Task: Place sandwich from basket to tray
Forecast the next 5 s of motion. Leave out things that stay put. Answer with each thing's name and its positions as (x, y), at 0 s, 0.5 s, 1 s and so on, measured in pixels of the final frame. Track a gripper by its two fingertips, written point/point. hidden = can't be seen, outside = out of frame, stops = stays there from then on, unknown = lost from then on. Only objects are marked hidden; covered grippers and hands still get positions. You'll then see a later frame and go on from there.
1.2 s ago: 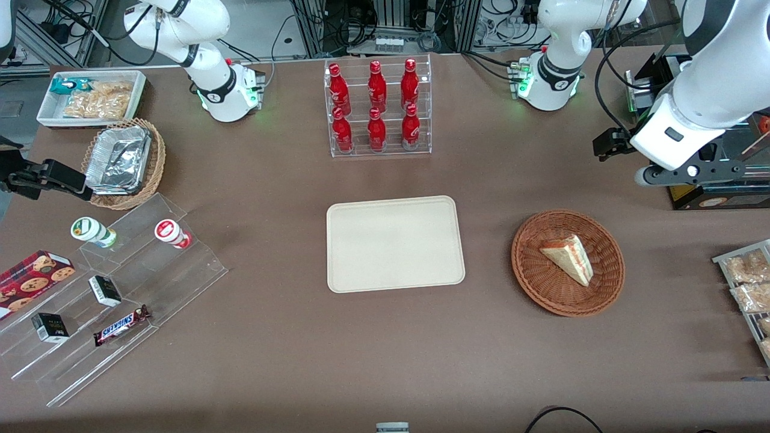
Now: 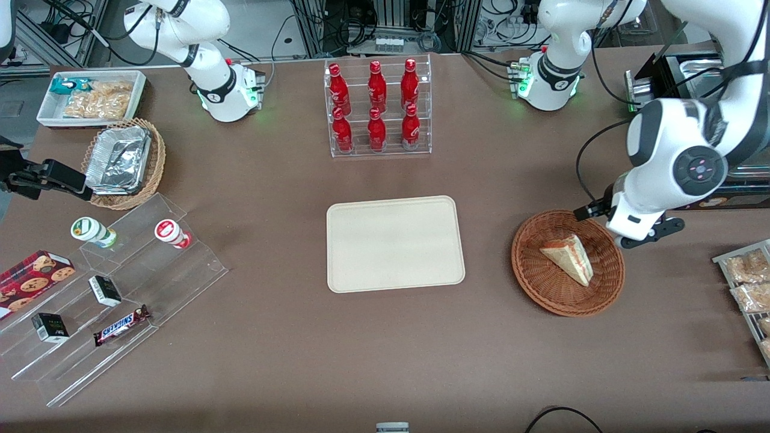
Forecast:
triangular sandwich: (569, 257) (569, 257) (569, 259) (568, 259) (568, 259) (568, 259) (568, 259) (562, 262) (526, 259) (476, 251) (435, 249)
gripper: (583, 213)/(619, 201) (567, 240)/(591, 217) (562, 252)/(583, 228) (566, 257)/(586, 231) (568, 257)/(584, 230) (564, 259)/(578, 231) (562, 261)/(571, 240) (563, 259)/(566, 254) (530, 249)/(535, 246) (457, 227)/(462, 226) (413, 223)/(418, 223)

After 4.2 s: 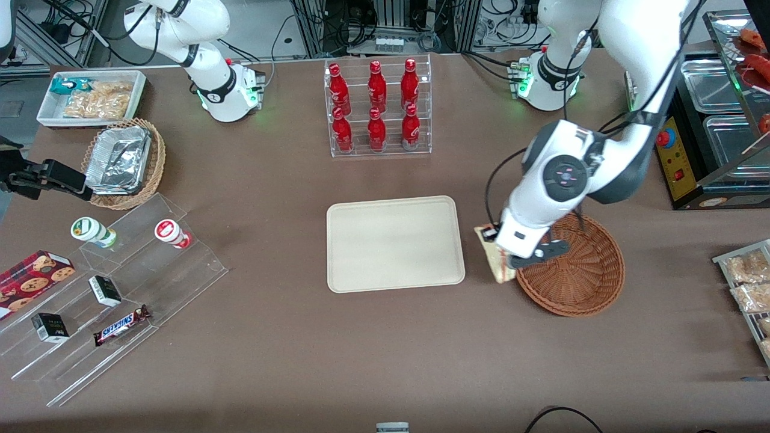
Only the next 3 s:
triangular sandwich: (497, 253) (456, 250) (415, 248) (399, 246) (392, 245) stops
gripper: (495, 239)/(500, 237) (429, 221)/(435, 221) (405, 232)/(410, 232) (394, 230)/(402, 230) (378, 231)/(405, 229) (402, 250)/(439, 244) (486, 219)/(529, 215)

